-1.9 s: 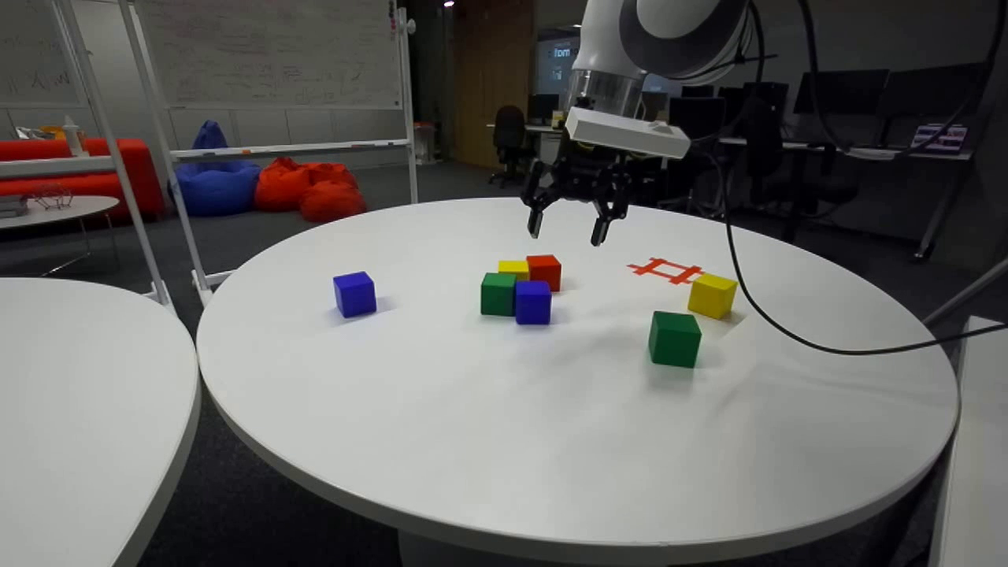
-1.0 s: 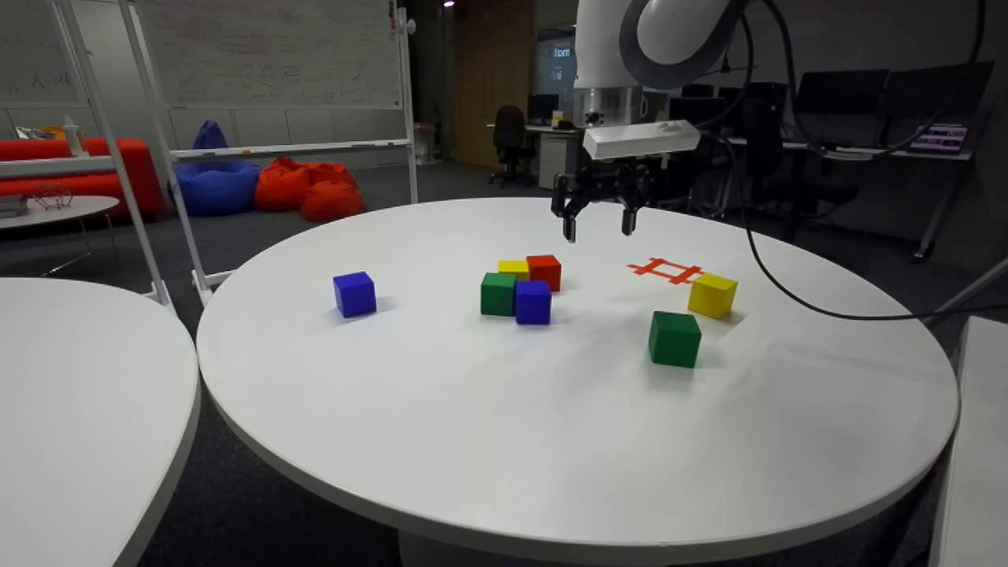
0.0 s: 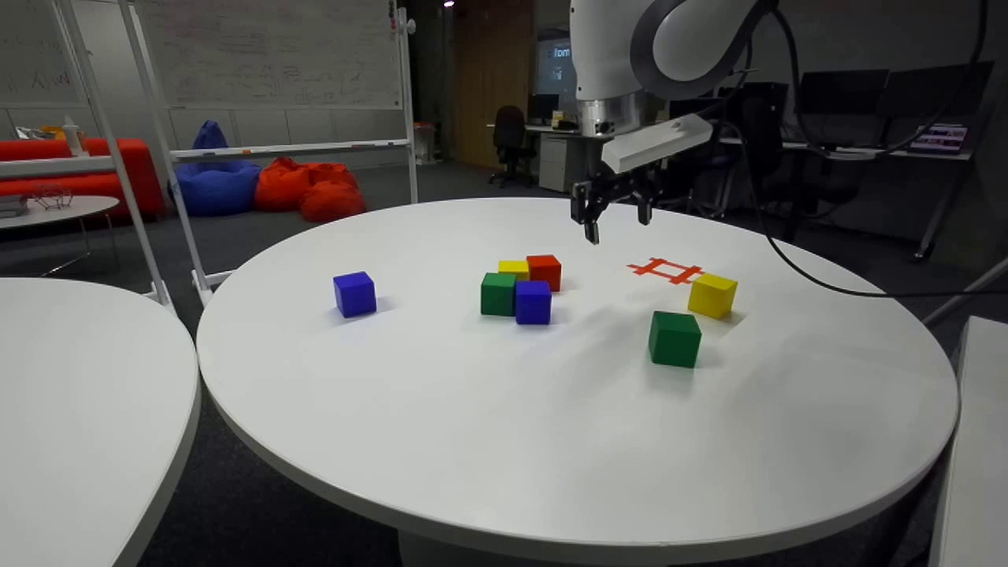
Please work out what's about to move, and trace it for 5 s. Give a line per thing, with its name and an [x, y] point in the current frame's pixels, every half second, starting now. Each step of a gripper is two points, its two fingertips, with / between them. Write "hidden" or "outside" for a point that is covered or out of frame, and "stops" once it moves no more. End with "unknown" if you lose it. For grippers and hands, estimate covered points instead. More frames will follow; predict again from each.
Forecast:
blue cube: [532, 302] [532, 302] [532, 302] [532, 302] [532, 302] [532, 302] [532, 303] [526, 306] [514, 312] [509, 314] [505, 316]
gripper: [641, 224]/[595, 242] [644, 221]/[600, 242] [637, 228]/[594, 249] [624, 242]/[582, 263] [620, 243]/[579, 265] [617, 251]/[577, 275] [609, 265]/[571, 295] [605, 265]/[568, 296] [576, 278]/[552, 311] stops

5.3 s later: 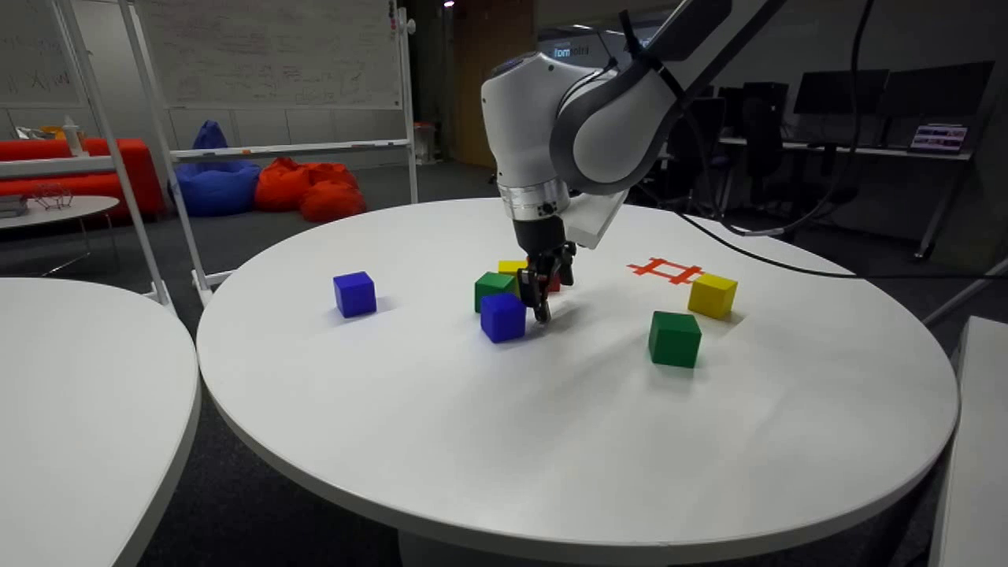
blue cube: [502, 317] [497, 317] [492, 318] [486, 318] stops
gripper: [567, 284]/[546, 318] [552, 288]/[535, 323] [552, 287]/[535, 322] [539, 272]/[512, 307] [544, 268]/[515, 304] [544, 270]/[515, 306] [530, 278]/[514, 296] [520, 284]/[520, 285] [524, 280]/[524, 281] [533, 262]/[533, 262] [532, 249]/[529, 251]

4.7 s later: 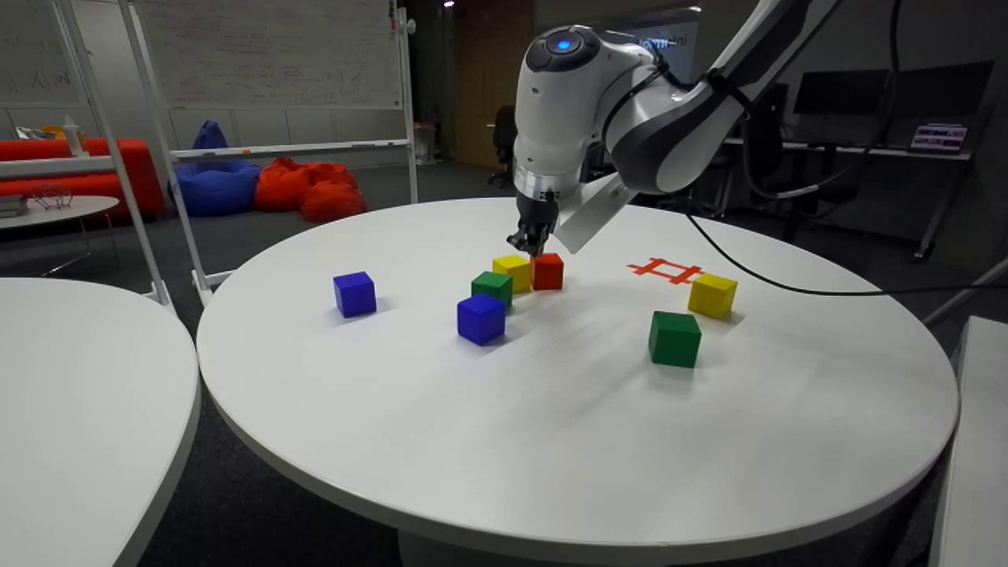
gripper: [534, 254]/[534, 254] [528, 251]/[518, 261] [521, 273]/[499, 302] [519, 288]/[513, 294] [525, 275]/[525, 276] [528, 267]/[528, 267] [528, 261]/[528, 262] [528, 262]/[528, 262] [531, 258]/[531, 258] [538, 243]/[537, 243] [537, 244]/[537, 244]

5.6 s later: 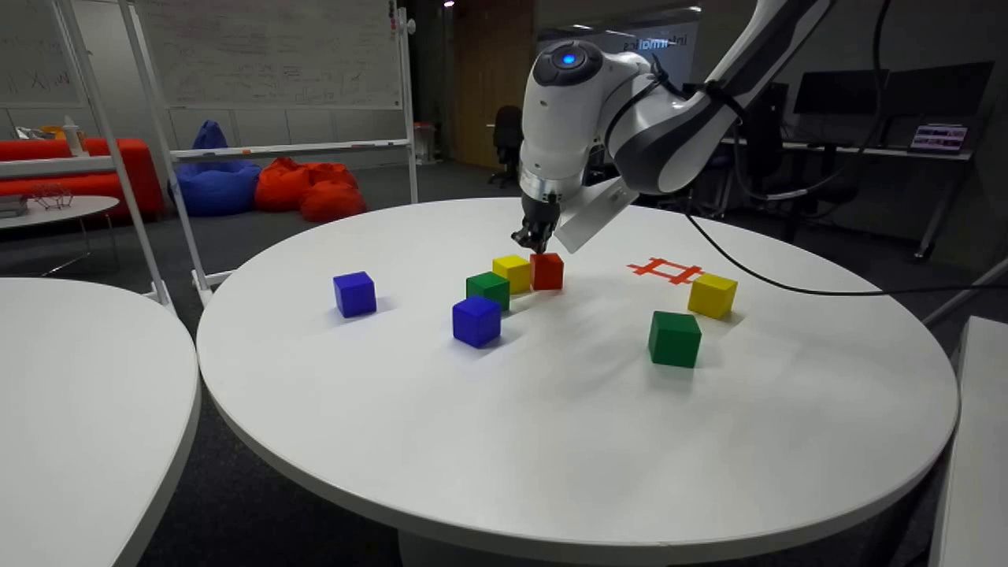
gripper: [538, 250]/[538, 250] [536, 250]/[536, 250] [519, 250]/[519, 251] [517, 251]/[517, 252] [514, 254]/[513, 255] [480, 277]/[480, 278] [478, 280]/[478, 281] [480, 278]/[479, 279] [482, 275]/[481, 275] [489, 273]/[489, 273] [496, 274]/[495, 274]

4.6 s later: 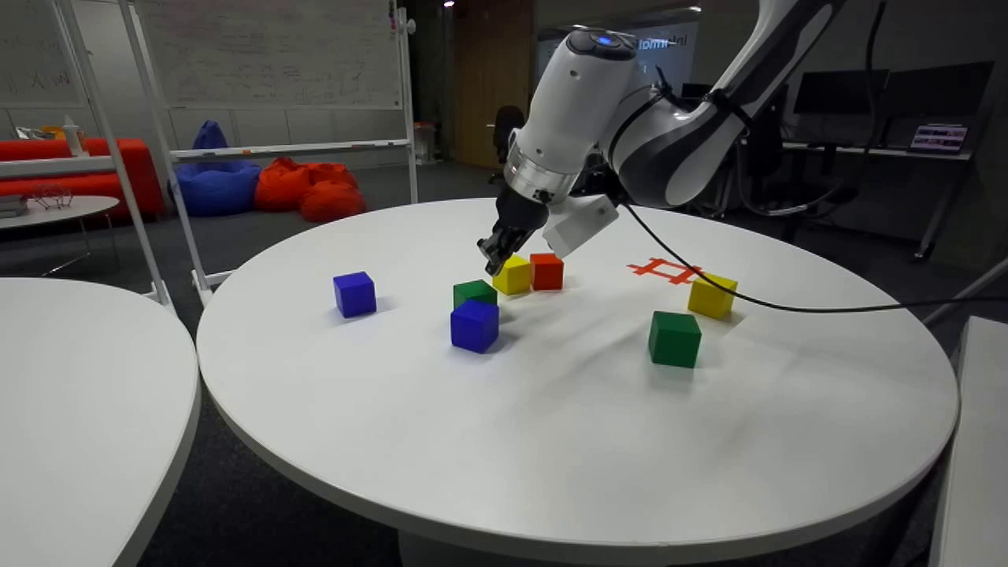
gripper: [491, 273]/[491, 274] [496, 274]/[496, 274] [496, 274]/[496, 274] [497, 271]/[497, 271] [503, 258]/[503, 259] [503, 258]/[503, 258] [503, 262]/[502, 262] [494, 270]/[494, 271] [494, 294]/[493, 294] [494, 293]/[494, 293] [502, 289]/[501, 290]

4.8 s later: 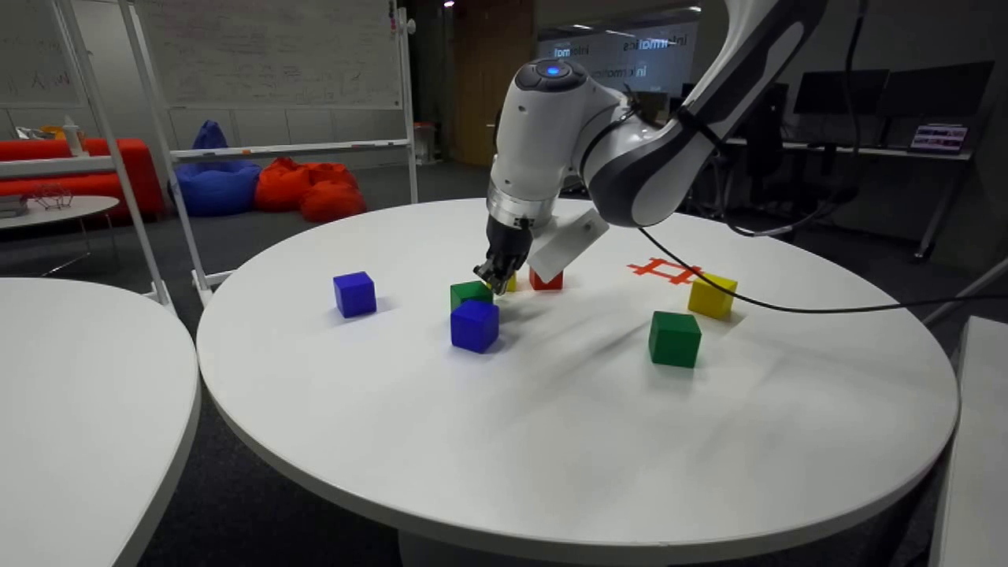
red cube: [547, 271] [548, 271] [556, 269] [567, 266] stops
gripper: [497, 292]/[497, 292] [514, 288]/[514, 288] [560, 285]/[560, 286] [576, 285]/[576, 285] [576, 285]/[575, 285] [566, 288]/[566, 289] [536, 293]/[536, 294] [518, 280]/[518, 281] [516, 272]/[516, 272] [524, 271]/[523, 271] [546, 270]/[546, 271]

